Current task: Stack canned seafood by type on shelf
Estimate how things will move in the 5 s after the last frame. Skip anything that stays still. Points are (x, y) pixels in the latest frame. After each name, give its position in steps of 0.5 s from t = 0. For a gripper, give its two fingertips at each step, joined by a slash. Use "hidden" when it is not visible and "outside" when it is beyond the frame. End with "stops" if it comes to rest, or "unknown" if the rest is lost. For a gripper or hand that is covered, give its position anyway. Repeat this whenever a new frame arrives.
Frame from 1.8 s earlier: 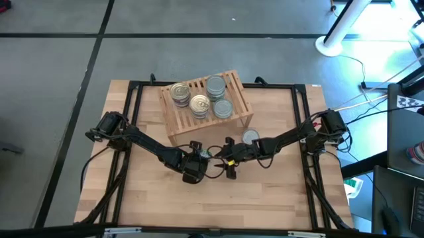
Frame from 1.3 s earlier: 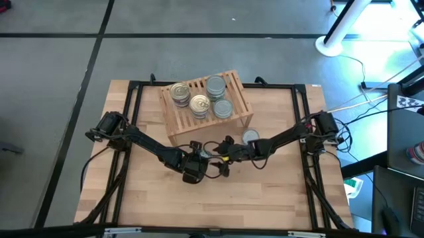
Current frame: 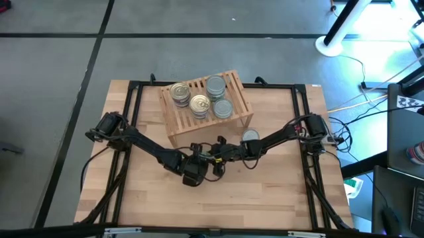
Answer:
flat silver can: (205, 156) (207, 155) (214, 142) (223, 119) (227, 107) (227, 104) (225, 105) stops
robot's left gripper: (202, 163)/(202, 163) (204, 166)/(204, 166) (204, 156)/(204, 156) (214, 145)/(214, 145) (221, 123)/(221, 123) (225, 113)/(225, 113) (225, 111)/(225, 111) (221, 103)/(221, 103) (221, 103)/(221, 103) (221, 104)/(221, 104) (223, 116)/(223, 116)
robot's right gripper: (204, 160)/(205, 155) (208, 161)/(209, 155) (214, 151)/(216, 146) (227, 121)/(229, 118) (230, 107)/(232, 106) (228, 108)/(230, 107) (223, 108)/(226, 107) (223, 108)/(226, 107) (222, 109)/(225, 109) stops

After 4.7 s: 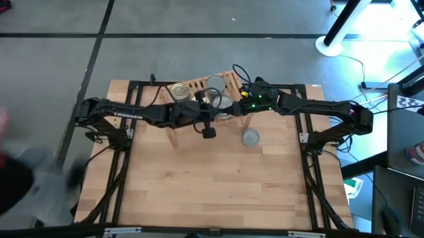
robot's left gripper: (222, 110)/(222, 110) (223, 119)/(223, 119) (226, 120)/(226, 120) (225, 116)/(225, 116) (226, 115)/(226, 115) (226, 115)/(226, 115) (227, 114)/(227, 114) (227, 115)/(227, 115) (230, 120)/(230, 120) (235, 120)/(235, 120) (234, 119)/(234, 119)
robot's right gripper: (221, 111)/(225, 110) (221, 111)/(225, 110) (221, 111)/(225, 110) (225, 110)/(230, 108) (228, 110)/(233, 108) (227, 111)/(232, 111) (231, 110)/(236, 110) (229, 112)/(235, 113) (229, 112)/(235, 113) (229, 113)/(235, 114) (229, 117)/(234, 118)

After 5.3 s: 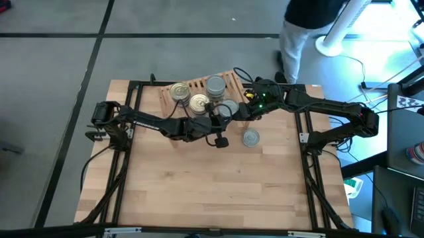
robot's left gripper: (233, 119)/(233, 119) (233, 125)/(233, 125) (220, 135)/(220, 135) (216, 146)/(216, 146) stops
robot's right gripper: (229, 119)/(234, 120) (234, 123)/(238, 123) (257, 136)/(261, 131) (256, 151)/(259, 142) (257, 152)/(259, 145) (256, 150)/(256, 145) (252, 150)/(252, 144) stops

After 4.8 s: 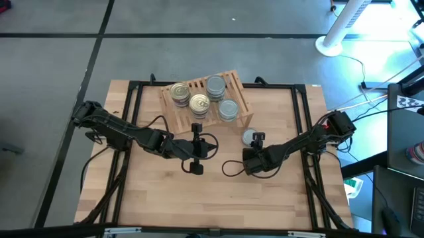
flat silver can with green label: (250, 137) (250, 137) (250, 137) (250, 137) (249, 138) (247, 143) (246, 148) (245, 152) (244, 156) stops
robot's left gripper: (216, 146)/(216, 146) (216, 146)/(216, 146) (216, 146)/(216, 146) (216, 146)/(216, 146) (216, 146)/(216, 146) (216, 146)/(216, 146) (216, 146)/(216, 146) (216, 146)/(216, 146) (214, 147)/(214, 149) (217, 150)/(217, 155) (218, 152)/(218, 156)
robot's right gripper: (250, 149)/(251, 144) (250, 149)/(251, 144) (250, 149)/(251, 144) (251, 149)/(251, 144) (249, 153)/(249, 147) (248, 158)/(248, 153) (246, 162)/(246, 157) (244, 164)/(244, 159) (245, 171)/(245, 166) stops

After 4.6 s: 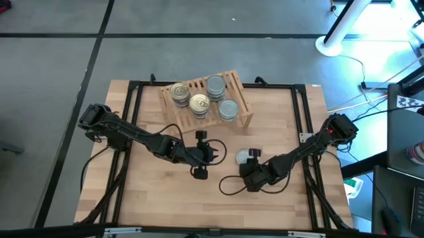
flat silver can with green label: (244, 157) (243, 157) (243, 157) (242, 158) (242, 158) (241, 160) (239, 166) (241, 172) (233, 182) (225, 186) (219, 189)
robot's left gripper: (218, 151)/(218, 155) (218, 152)/(218, 156) (218, 152)/(218, 156) (218, 152)/(218, 156) (218, 152)/(218, 156) (218, 152)/(218, 156) (218, 152)/(218, 156) (218, 152)/(218, 156) (221, 158)/(221, 162) (220, 171)/(219, 177) (210, 183)/(210, 194)
robot's right gripper: (243, 171)/(244, 166) (245, 170)/(245, 165) (243, 172)/(243, 166) (243, 171)/(243, 165) (242, 171)/(242, 166) (242, 175)/(242, 169) (241, 180)/(241, 175) (240, 182)/(240, 176) (241, 188)/(241, 182) (240, 188)/(240, 182) (238, 190)/(238, 184)

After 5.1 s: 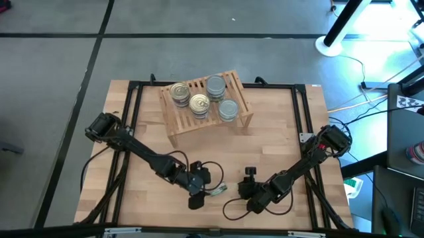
robot's left gripper: (209, 184)/(210, 195) (209, 186)/(210, 197) (213, 183)/(215, 194) (214, 180)/(215, 191) (209, 175)/(210, 185) (208, 174)/(209, 185) (209, 174)/(209, 185) (209, 176)/(209, 187) (211, 178)/(212, 189) stops
robot's right gripper: (238, 190)/(238, 184) (232, 193)/(232, 187) (226, 188)/(226, 182) (223, 186)/(224, 180) (224, 187)/(225, 181) stops

